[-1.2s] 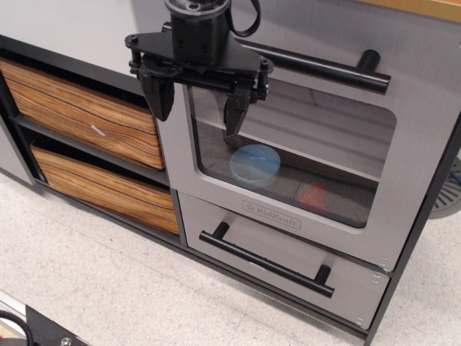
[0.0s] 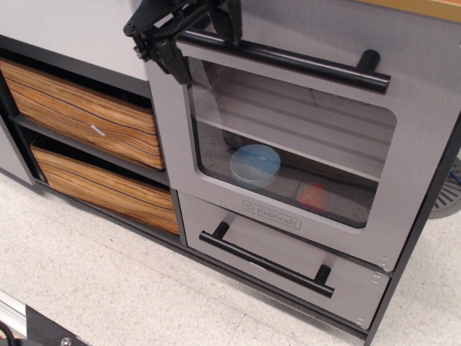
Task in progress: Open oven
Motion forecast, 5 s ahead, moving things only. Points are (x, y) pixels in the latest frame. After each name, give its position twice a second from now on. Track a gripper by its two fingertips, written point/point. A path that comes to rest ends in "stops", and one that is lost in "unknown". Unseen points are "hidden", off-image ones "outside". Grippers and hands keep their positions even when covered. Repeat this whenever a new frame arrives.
gray oven door with window and black handle: (287, 121) (287, 121) (282, 125) (274, 132) (268, 138) (265, 142) (264, 144) (264, 145) (266, 141) (263, 150) (263, 177)
black robot gripper: (187, 84)/(236, 45) (189, 79)/(223, 33) (187, 96)/(220, 51) (167, 106)/(216, 64) (119, 125)/(187, 92) (63, 146)/(131, 125) (28, 147)/(83, 133) (1, 146)/(49, 136) (8, 125)/(70, 107) (14, 127)/(74, 109) (20, 168)/(82, 154)

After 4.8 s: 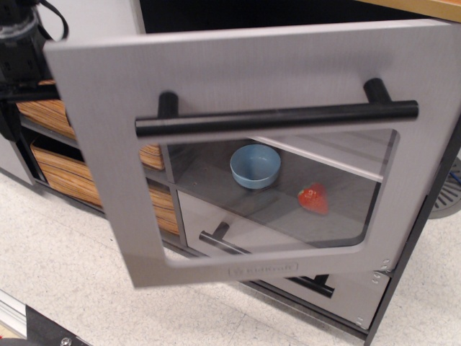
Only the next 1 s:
gray oven door with window and black handle: (261, 159) (266, 204) (279, 235)
black robot gripper: (14, 143)/(75, 130) (28, 206)/(94, 190) (79, 267)/(140, 241)

